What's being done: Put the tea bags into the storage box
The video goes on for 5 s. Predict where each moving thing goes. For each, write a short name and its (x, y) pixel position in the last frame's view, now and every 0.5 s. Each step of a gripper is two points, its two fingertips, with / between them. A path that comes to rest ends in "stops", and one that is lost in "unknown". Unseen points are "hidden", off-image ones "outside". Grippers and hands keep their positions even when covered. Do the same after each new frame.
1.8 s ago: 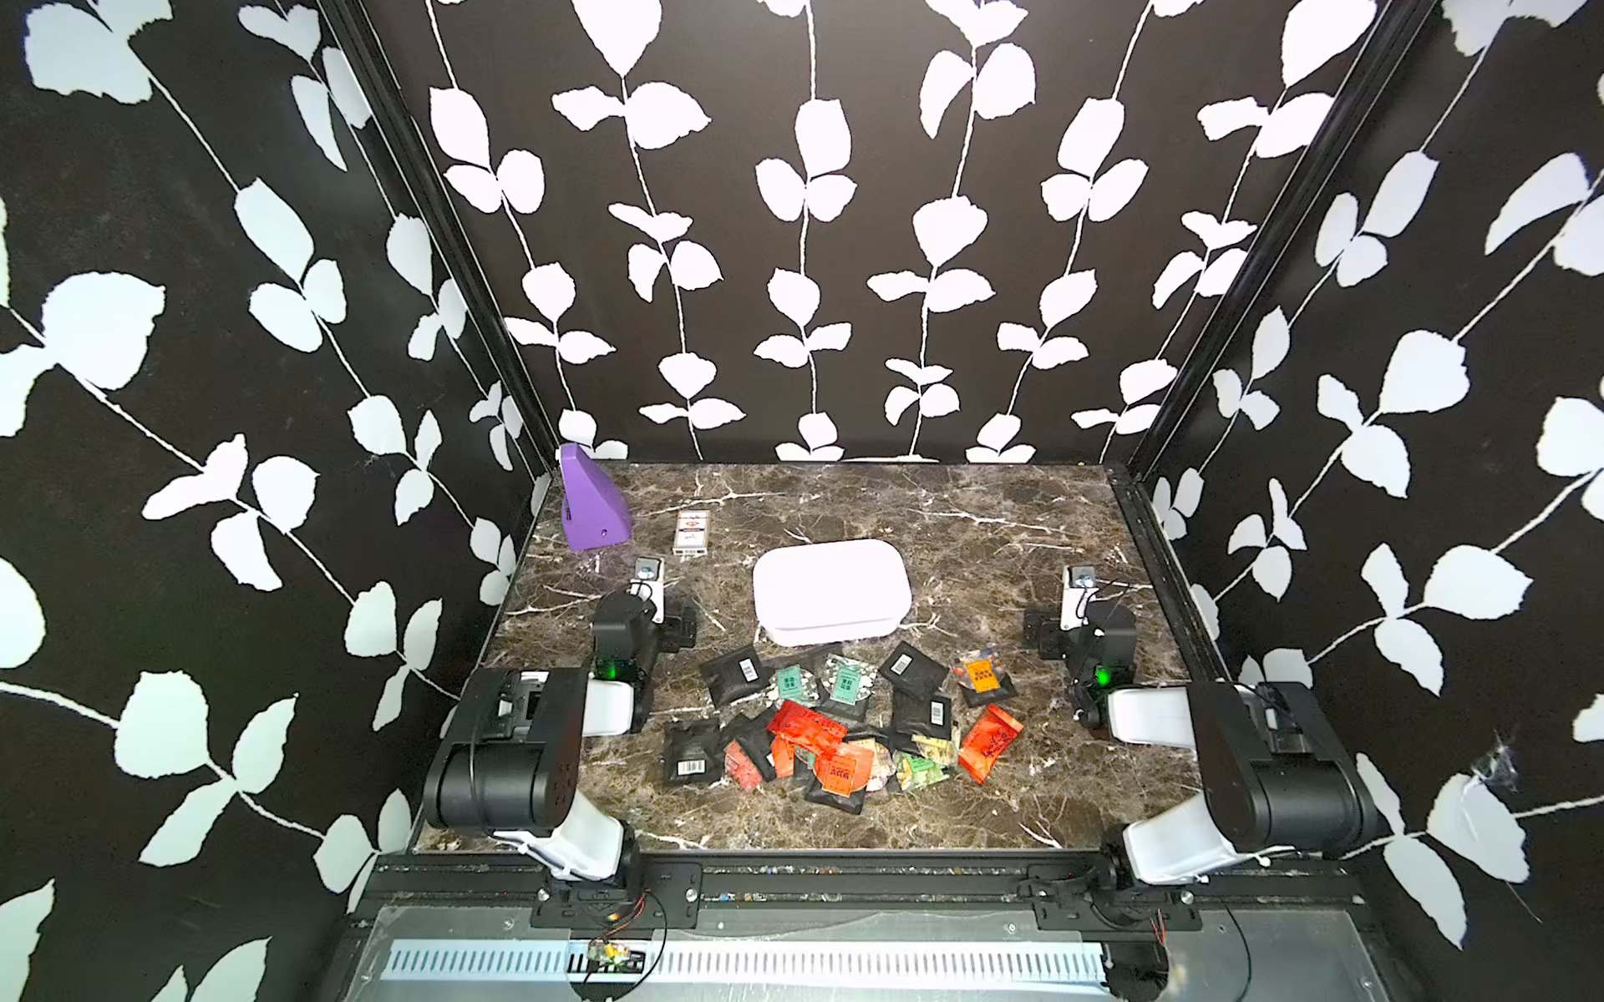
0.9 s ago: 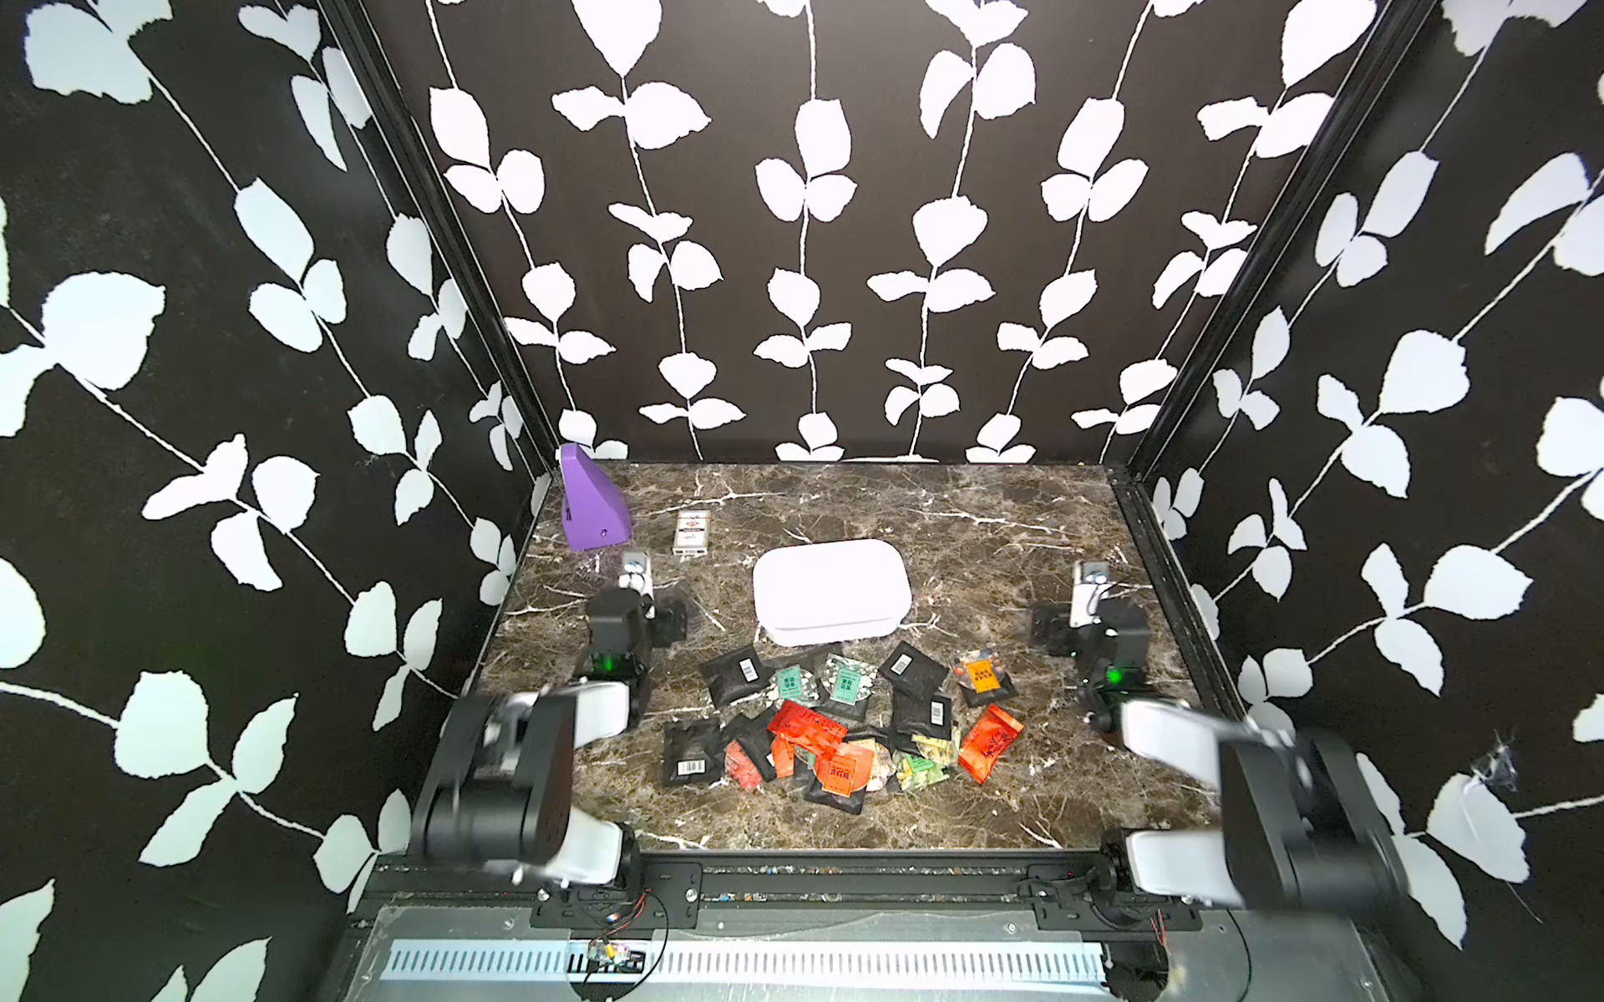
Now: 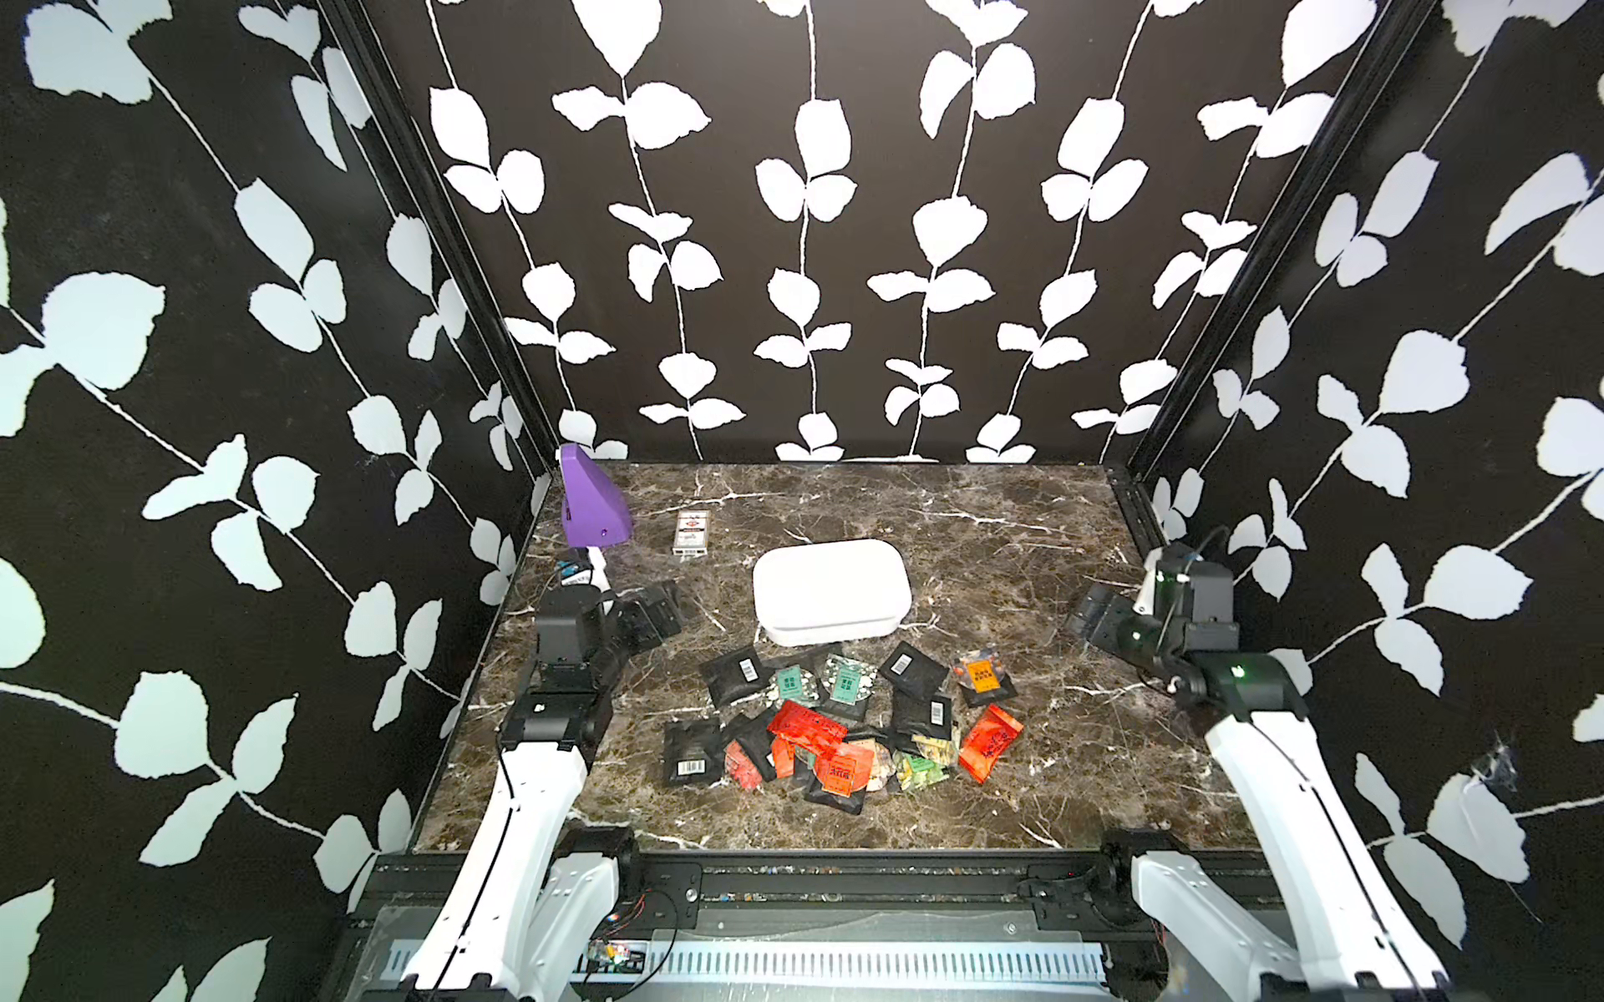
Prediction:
robot's left gripper: (617, 608)/(673, 585) (658, 644)/(706, 620) (668, 653)/(713, 628) (670, 656)/(714, 629) (672, 660)/(715, 632) (672, 662)/(716, 635) (672, 662)/(716, 635) (672, 663)/(716, 636) (679, 667)/(723, 642) stops
robot's right gripper: (1071, 600)/(1131, 632) (1022, 657)/(1051, 682) (1009, 686)/(1033, 710) (1005, 677)/(1022, 694) (998, 676)/(1012, 689) (1004, 691)/(1004, 692) (1006, 693)/(1006, 693) (1002, 671)/(1022, 687) (978, 668)/(1027, 690) (963, 666)/(1020, 681) (960, 669)/(1014, 686)

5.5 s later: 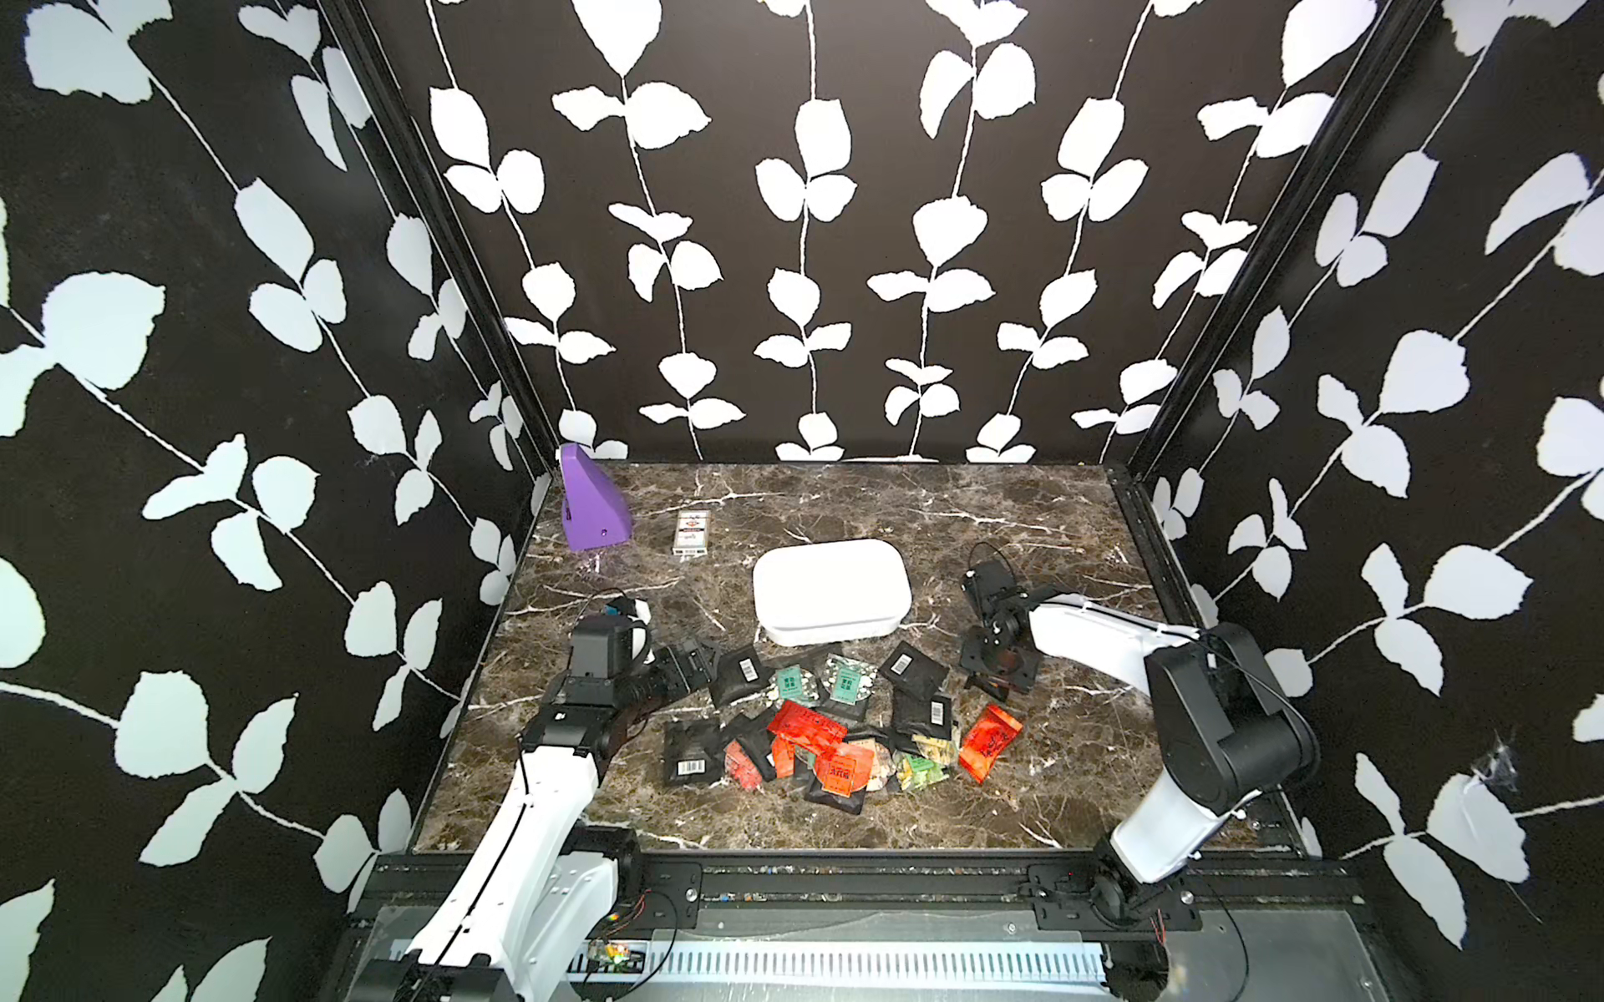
black tea bag with orange label: (987, 676) (987, 671) (990, 669) (942, 574) (876, 584) (864, 590) (861, 601) stops
robot's left gripper: (671, 676)/(717, 650) (670, 676)/(716, 650) (669, 677)/(716, 651) (667, 676)/(714, 649) (667, 668)/(715, 643) (667, 668)/(715, 643) (666, 668)/(715, 643) (694, 654)/(724, 639) (877, 704)/(892, 705) (943, 749)/(952, 749) (966, 761)/(973, 762)
robot's right gripper: (971, 667)/(1005, 680) (982, 663)/(998, 669) (990, 664)/(996, 666) (935, 568)/(940, 570) (864, 581)/(868, 581) (857, 590)/(872, 591) (847, 577)/(886, 578) (936, 579)/(980, 588) (1019, 695)/(1056, 719) (1007, 716)/(1033, 741) (1002, 722)/(1025, 746)

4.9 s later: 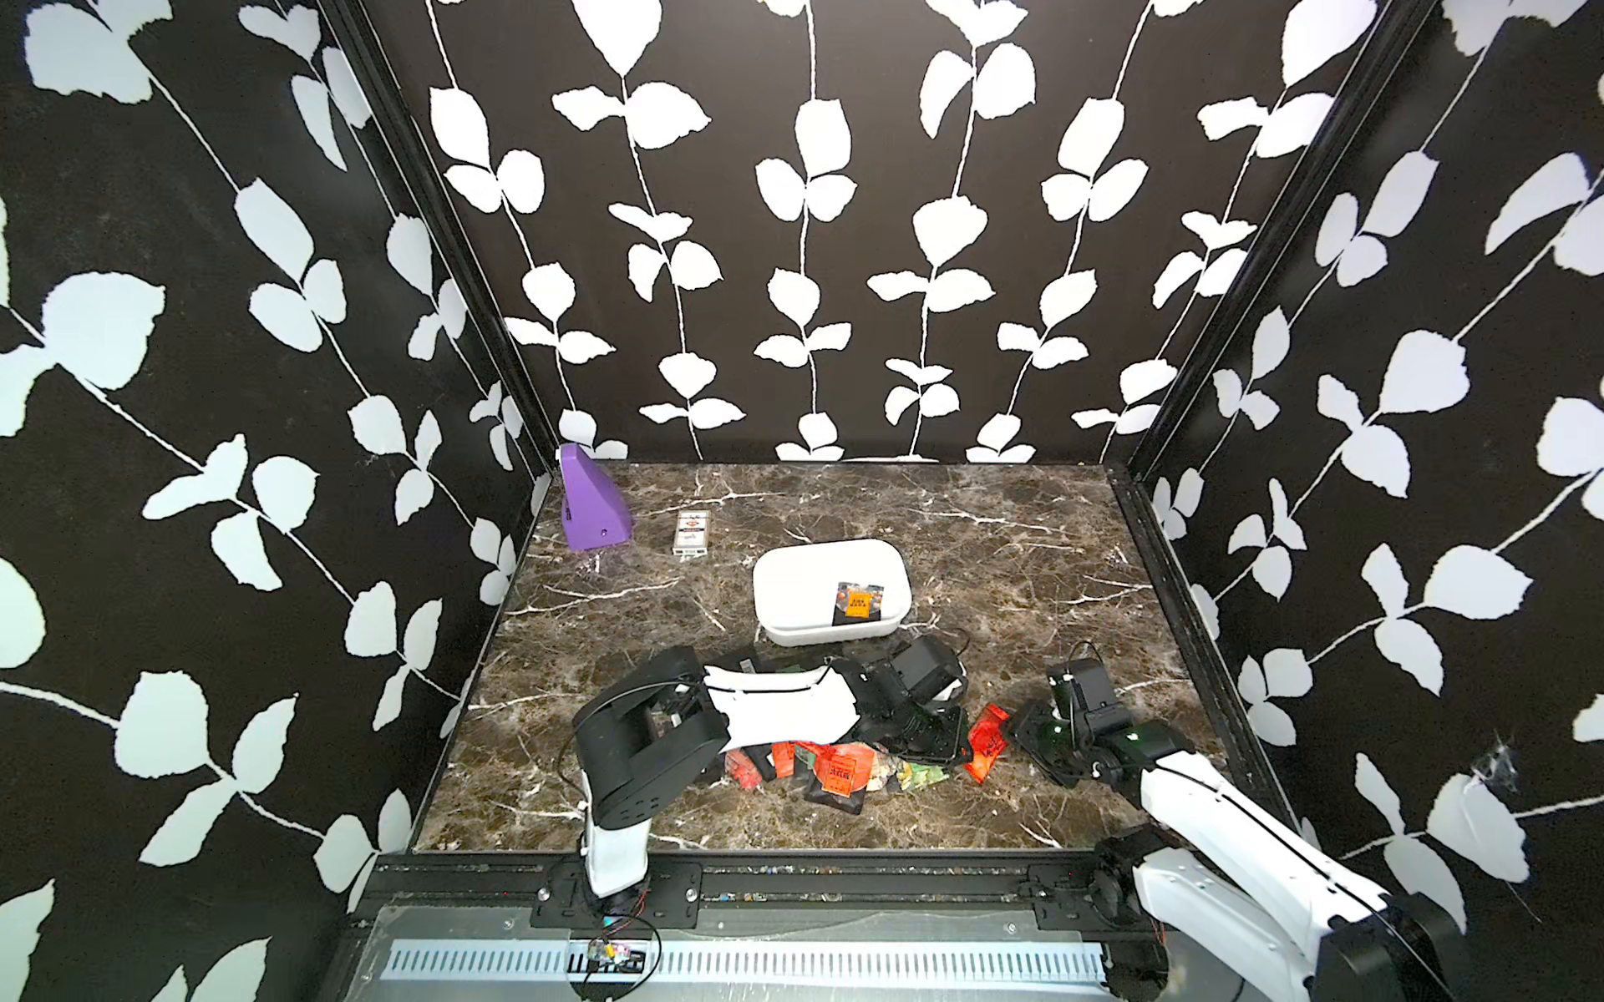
red tea bag: (990, 741) (989, 741) (988, 741) (988, 740) (993, 731) (982, 664) (892, 574) (874, 583) (856, 592) (842, 599) (842, 599)
robot's left gripper: (967, 757)/(973, 758) (964, 770)/(970, 771) (963, 773)/(969, 774) (962, 774)/(968, 774) (964, 750)/(973, 751) (874, 677)/(894, 678) (777, 669)/(805, 667) (751, 686)/(786, 681) (753, 689)/(790, 684) (765, 681)/(808, 675) (812, 666)/(853, 663)
robot's right gripper: (1003, 725)/(1027, 749) (997, 713)/(1017, 733) (1000, 717)/(1011, 728) (1007, 726)/(1007, 726) (1014, 713)/(1014, 713) (1006, 644)/(1006, 644) (912, 550)/(912, 550) (860, 566)/(860, 566) (853, 562)/(864, 568) (860, 543)/(883, 553) (966, 574)/(997, 586)

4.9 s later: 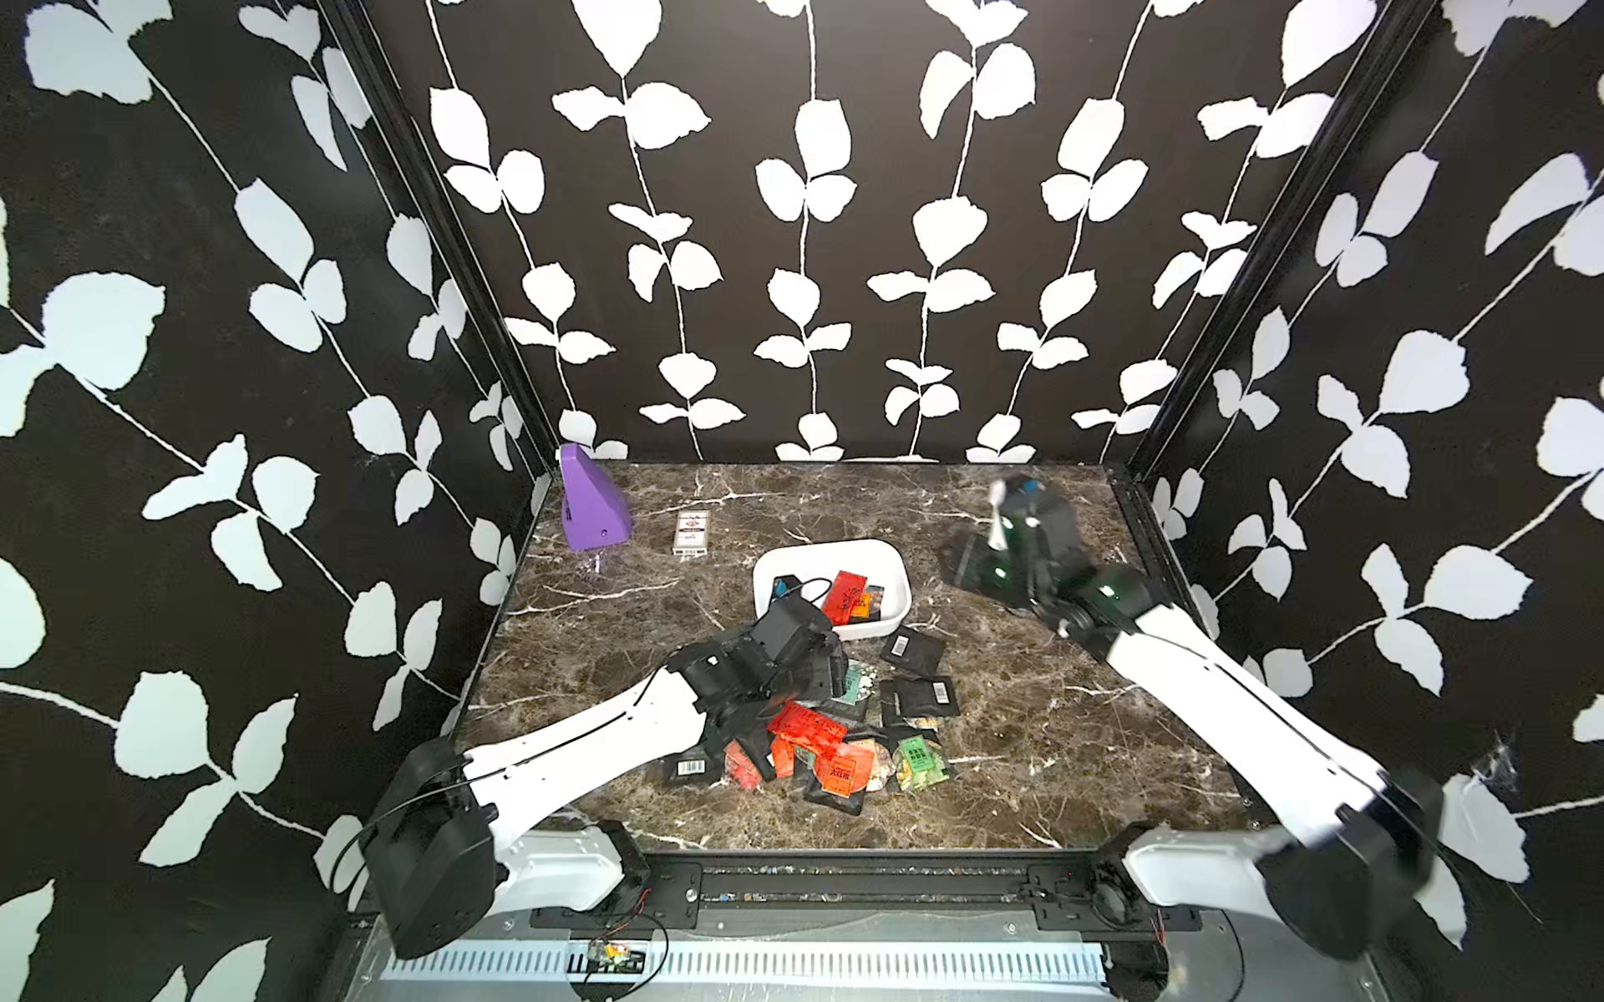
black tea bag with barcode: (925, 696) (925, 696) (925, 696) (925, 696) (926, 695) (927, 695) (932, 686) (945, 660) (957, 634) (910, 589) (838, 585)
robot's left gripper: (803, 664)/(845, 660) (862, 686)/(886, 686) (898, 695)/(904, 695) (906, 701)/(908, 701) (904, 706)/(906, 706) (902, 711)/(903, 711) (899, 713)/(902, 713) (891, 666)/(910, 666) (805, 639)/(839, 638) (736, 675)/(778, 666) (742, 697)/(782, 684)
robot's right gripper: (937, 548)/(967, 558) (984, 664)/(1019, 681) (962, 697)/(991, 718) (948, 695)/(969, 711) (943, 693)/(959, 706) (941, 692)/(951, 700) (949, 704)/(949, 704) (974, 701)/(974, 702) (989, 644)/(989, 644) (911, 575)/(912, 575) (842, 571)/(842, 571)

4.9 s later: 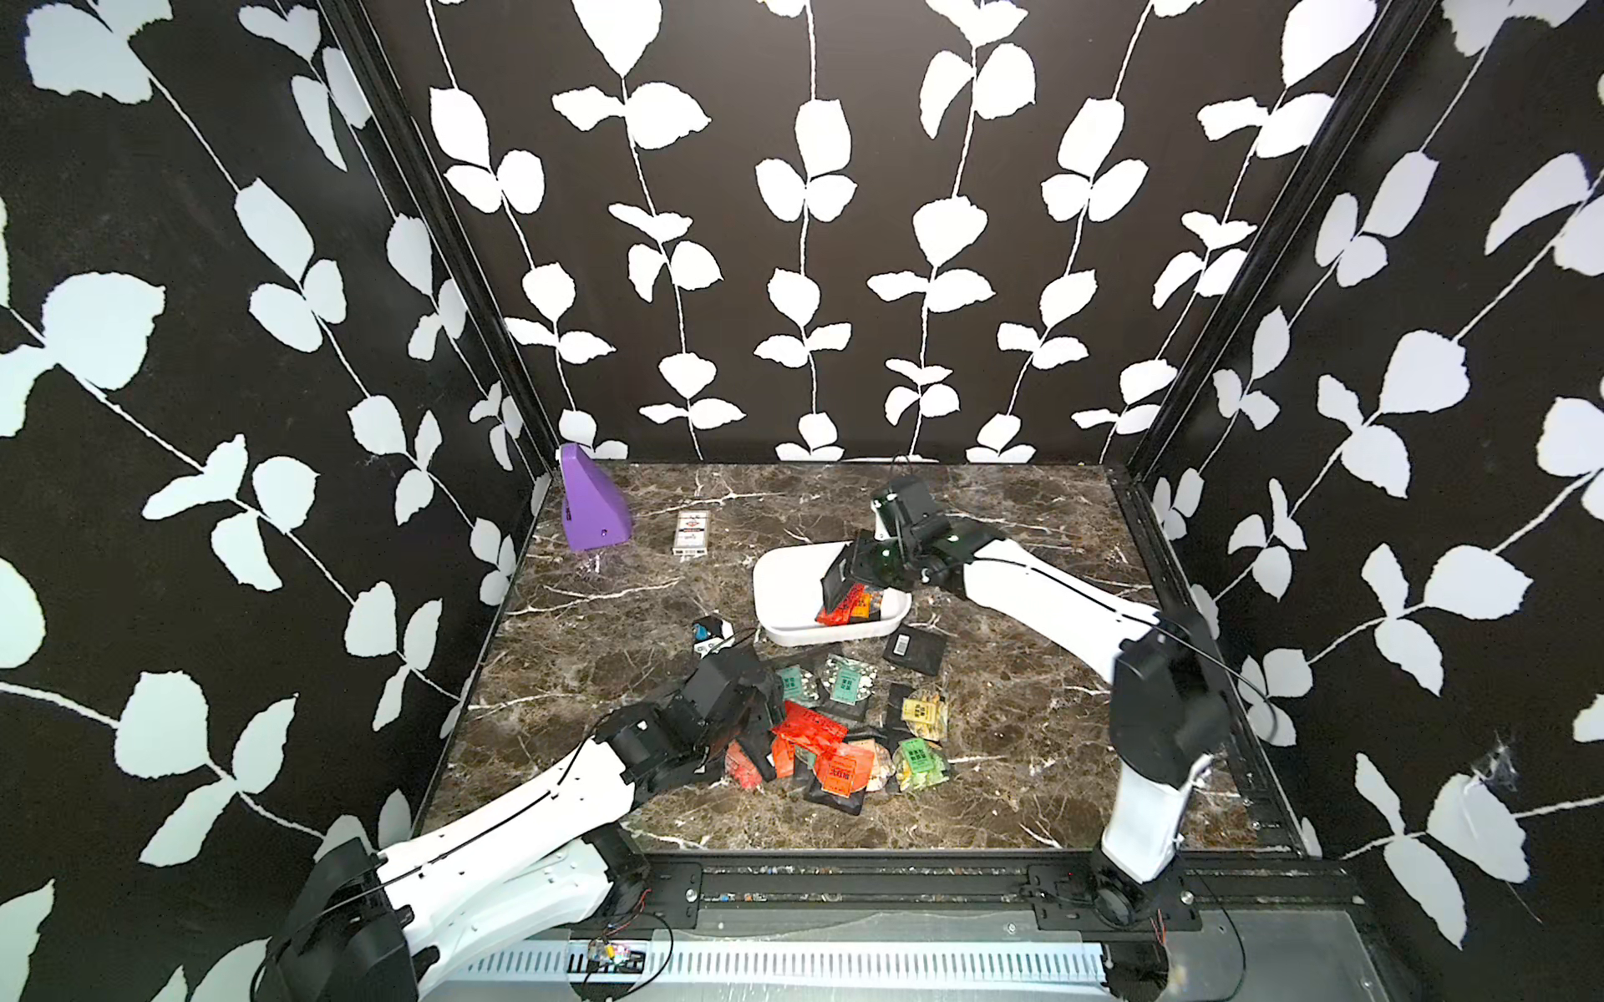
black tea bag with barcode: (840, 579) (830, 609) stops
black tea bag with yellow label: (917, 714) (917, 714) (917, 714) (917, 714) (917, 714) (917, 712) (919, 711) (925, 711) (941, 679) (871, 590) (828, 594)
robot's left gripper: (739, 694)/(780, 682) (754, 699)/(788, 688) (854, 680)/(856, 680) (906, 708)/(906, 708) (904, 716)/(904, 716) (900, 717)/(900, 717) (899, 717)/(899, 717) (899, 717)/(899, 717) (894, 649)/(894, 649) (787, 680)/(792, 679) (786, 695)/(790, 695)
robot's right gripper: (846, 566)/(846, 566) (839, 576)/(857, 581) (934, 585)/(966, 591) (961, 705)/(989, 717) (936, 702)/(962, 714) (935, 717)/(960, 728) (929, 714)/(944, 721) (937, 718)/(937, 718) (960, 682)/(960, 682) (891, 580)/(891, 580) (837, 582)/(837, 582)

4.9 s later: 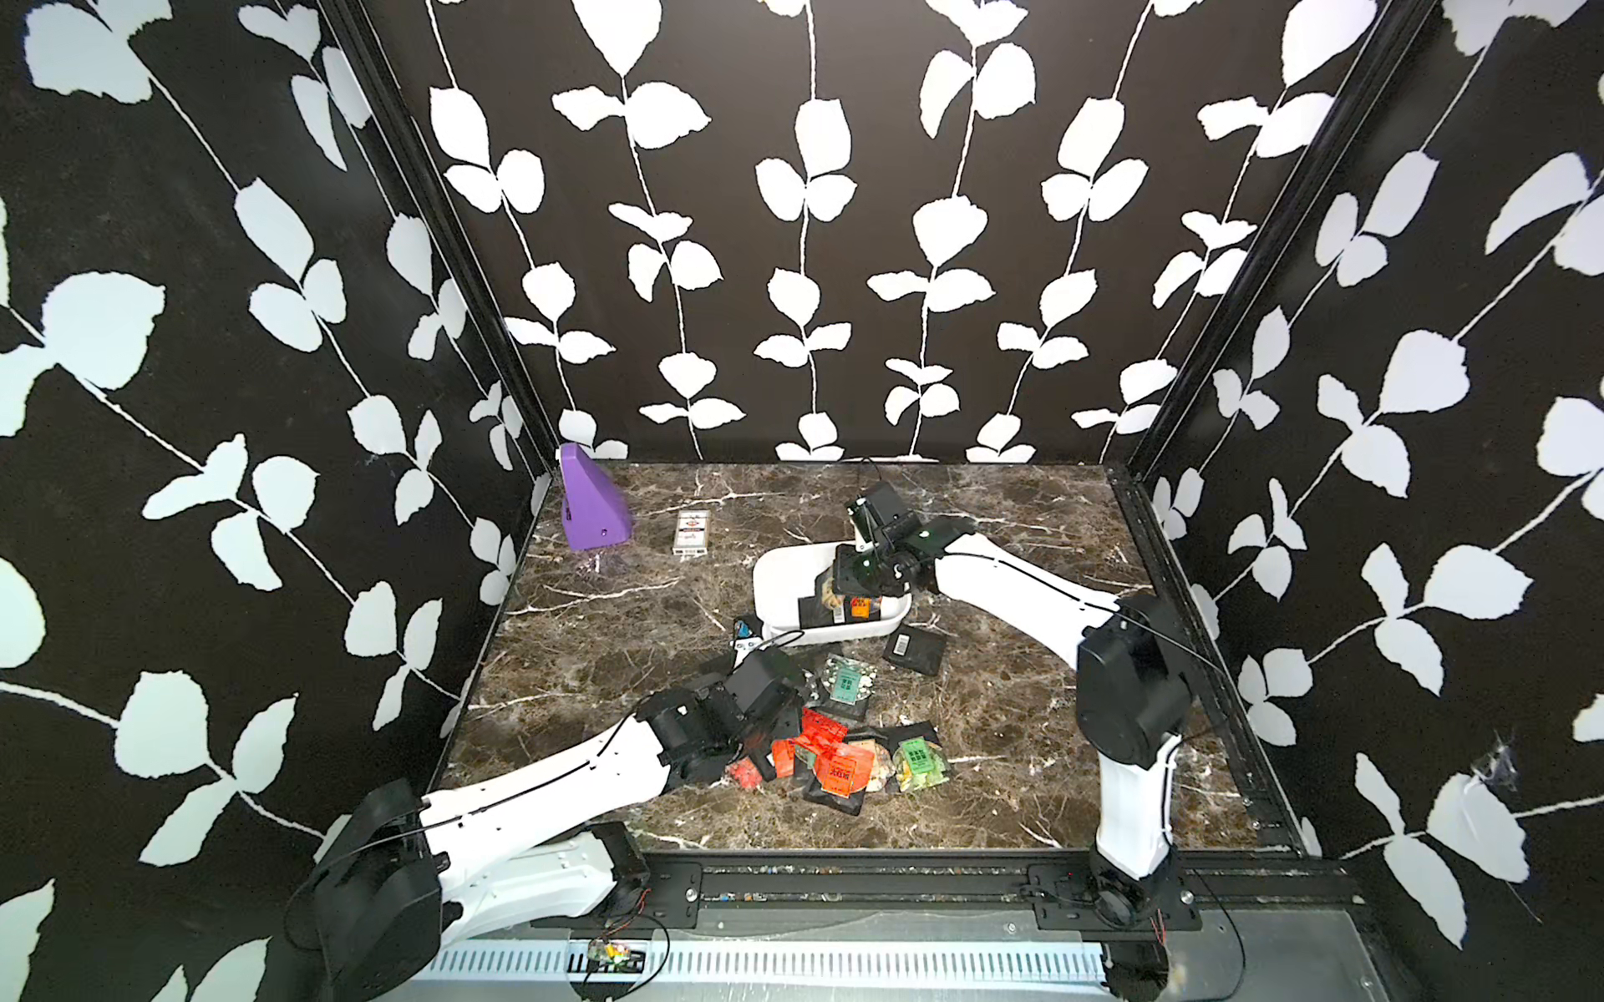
green tea bag: (920, 764) (920, 764) (920, 764) (920, 764) (920, 764) (920, 764) (921, 763) (938, 745) (956, 689) (873, 615) (826, 610)
robot's left gripper: (783, 695)/(787, 695) (801, 697)/(801, 697) (883, 723)/(883, 723) (911, 753)/(911, 753) (898, 764)/(898, 764) (895, 767)/(895, 767) (895, 767)/(895, 767) (901, 760)/(901, 760) (902, 693)/(903, 693) (811, 705)/(811, 705) (797, 716)/(797, 716)
robot's right gripper: (840, 581)/(840, 581) (838, 581)/(859, 583) (948, 606)/(973, 610) (975, 721)/(1000, 728) (940, 742)/(963, 748) (930, 751)/(952, 757) (932, 755)/(940, 758) (945, 753)/(945, 753) (985, 683)/(986, 683) (868, 590)/(869, 590) (815, 580)/(816, 580)

